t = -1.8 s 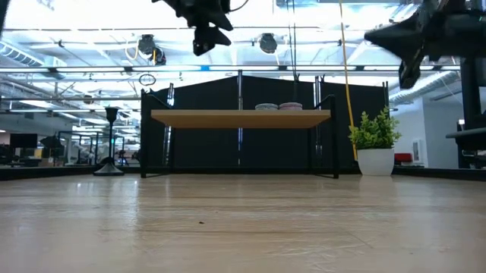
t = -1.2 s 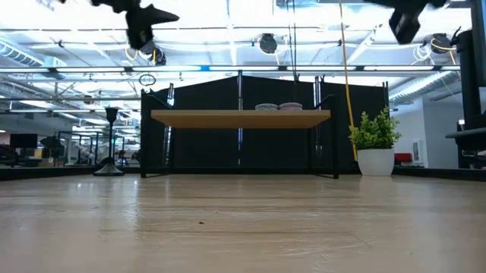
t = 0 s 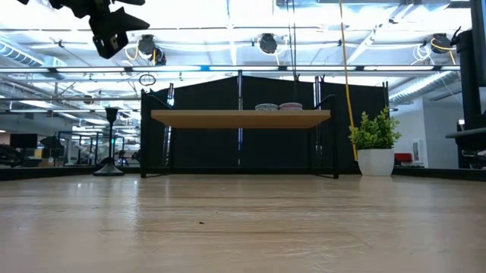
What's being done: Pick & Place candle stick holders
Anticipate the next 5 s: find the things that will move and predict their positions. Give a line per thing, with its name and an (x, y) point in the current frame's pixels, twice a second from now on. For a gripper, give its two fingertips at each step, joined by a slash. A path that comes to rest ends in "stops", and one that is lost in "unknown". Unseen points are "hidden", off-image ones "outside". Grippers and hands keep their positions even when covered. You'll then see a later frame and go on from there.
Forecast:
robot's left gripper: (147, 25)/(141, 5) (142, 14)/outside (131, 20)/outside (126, 16)/outside (121, 12)/outside stops

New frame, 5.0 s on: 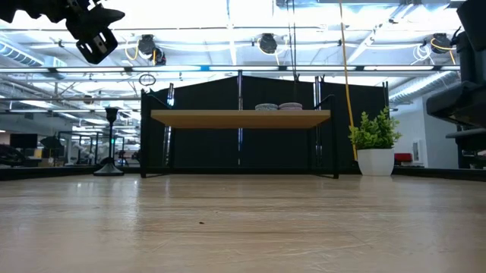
round grey patterned candle holder: hidden hidden (379, 31) (313, 48) (287, 76) (288, 91) (289, 96) (285, 103) stops
robot's left gripper: (120, 15)/outside (120, 15)/outside (120, 14)/outside (121, 13)/outside (132, 15)/outside (137, 12)/outside stops
robot's right gripper: outside outside (396, 14)/(351, 57) (287, 40)/(281, 54) (281, 77)/(283, 84) (283, 94)/(286, 99) (286, 101)/(288, 105) (280, 106)/(282, 109) (279, 109)/(281, 111) stops

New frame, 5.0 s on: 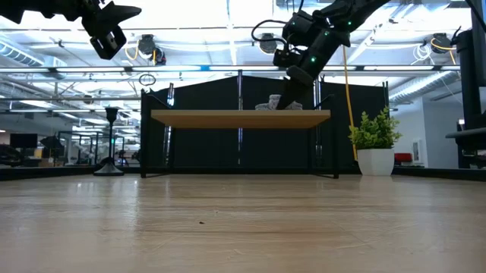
robot's left gripper: (138, 10)/outside (138, 10)/outside (138, 11)/outside (138, 10)/outside (138, 11)/outside (140, 13)/outside (140, 13)/outside (143, 11)/outside outside (152, 17)/(155, 4) (132, 58)/(140, 53)
robot's right gripper: (277, 108)/(280, 109) (276, 108)/(281, 109) (276, 108)/(281, 110) (277, 91)/(282, 95) (293, 51)/(300, 62) (307, 41)/(315, 55) (312, 43)/(316, 53) (328, 50)/(331, 59) (353, 43)/(354, 54) (364, 42)/(364, 53) (368, 43)/(367, 55)

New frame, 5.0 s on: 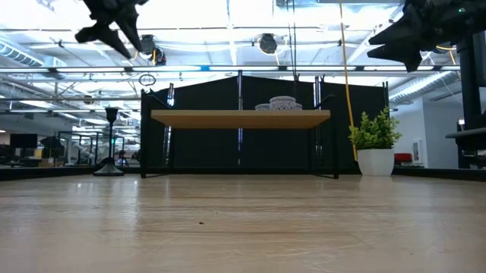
robot's left gripper: (132, 58)/(140, 53) (116, 84)/(126, 81) (116, 84)/(125, 81) (116, 94)/(126, 92) (116, 94)/(127, 92) (117, 94)/(127, 92) (114, 96)/(125, 94) (112, 99)/(124, 99) (114, 100)/(125, 99) (112, 105)/(124, 105) (113, 109)/(124, 109)
robot's right gripper: (368, 43)/(367, 55) (370, 41)/(369, 53) (370, 41)/(369, 53) (372, 45)/(370, 56) (373, 45)/(372, 56) (384, 38)/(382, 50) stops

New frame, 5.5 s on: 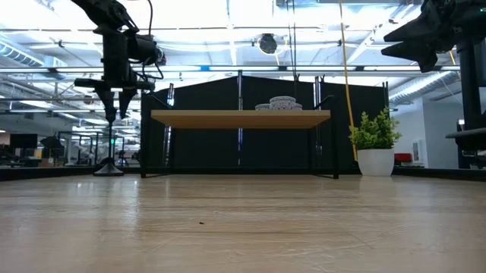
tall black candlestick holder: (110, 143) (109, 126) (113, 104) (138, 67) (165, 54) (176, 67) (184, 77) (185, 79) (193, 62) (198, 56) (180, 59)
robot's left gripper: (115, 121)/(123, 121) (112, 117)/(112, 118) (107, 80)/(107, 80) (129, 40)/(129, 40) (162, 32)/(162, 32) (179, 54)/(179, 54) (178, 55)/(178, 55) (179, 56)/(179, 56) (185, 39)/(185, 39) (188, 29)/(188, 29) (174, 36)/(174, 36)

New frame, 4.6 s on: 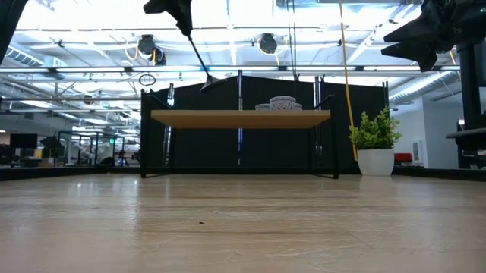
tall black candlestick holder: (199, 55) (175, 60) (174, 66) (174, 72) (173, 75) (174, 75) (170, 79) (170, 79) (171, 79) (173, 80) (176, 80)
robot's left gripper: (188, 30)/(188, 30) (168, 36)/(168, 36) (165, 41)/(165, 41) (166, 46)/(166, 46) (168, 49)/(168, 49) (168, 49)/(168, 49) (166, 50)/(168, 49) (166, 50)/(169, 49) (165, 52)/(168, 51) (170, 51)/(173, 50) (172, 51)/(174, 49)

